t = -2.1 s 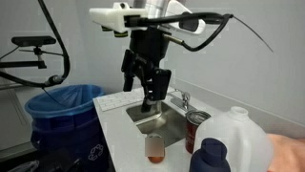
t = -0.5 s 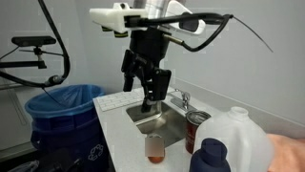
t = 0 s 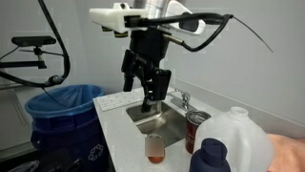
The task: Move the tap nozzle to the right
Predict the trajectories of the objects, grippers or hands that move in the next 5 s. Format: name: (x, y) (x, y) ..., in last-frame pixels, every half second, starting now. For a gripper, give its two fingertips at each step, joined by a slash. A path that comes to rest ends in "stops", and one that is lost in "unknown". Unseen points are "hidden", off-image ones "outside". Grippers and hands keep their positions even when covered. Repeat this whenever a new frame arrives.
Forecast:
gripper: (144, 112)/(128, 93) (138, 106)/(121, 92) (130, 89)/(112, 84) (130, 77)/(112, 76) (131, 77)/(114, 76) (134, 75)/(117, 74) (141, 72)/(126, 71) (151, 80)/(137, 79) (161, 86)/(147, 84) (167, 94)/(153, 91) (166, 95)/(153, 92)

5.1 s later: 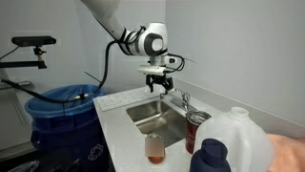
chrome tap nozzle: (171, 97) (172, 97) (176, 99) (178, 99) (179, 100) (180, 100) (181, 101) (185, 101) (191, 101) (197, 101) (200, 101)
gripper: (166, 96)/(153, 92) (166, 96)/(152, 93) (171, 97)/(158, 95) (178, 96)/(164, 94) (184, 92)/(170, 90) (179, 96)/(165, 93) (174, 100)/(160, 97) (176, 101)/(163, 99) (188, 103)/(174, 101) (197, 103)/(183, 100) (201, 101)/(187, 99)

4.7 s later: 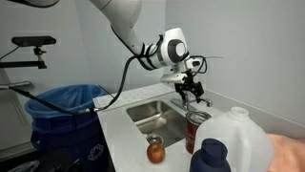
gripper: (198, 102)/(185, 100) (201, 101)/(187, 99) (202, 91)/(187, 90) (198, 78)/(184, 78) (195, 81)/(182, 81) (195, 85)/(181, 84) (195, 91)/(181, 89) (193, 92)/(179, 90) (182, 95)/(169, 91) (180, 92)/(166, 90) (188, 95)/(174, 93)

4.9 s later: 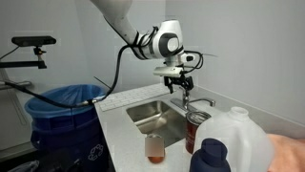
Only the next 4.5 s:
gripper: (187, 96)/(173, 93) (187, 86)/(173, 85) (183, 87)/(169, 86) (177, 92)/(163, 89) (175, 95)/(161, 92) (179, 93)/(165, 90) (174, 86)/(159, 84) (165, 83)/(149, 81) stops

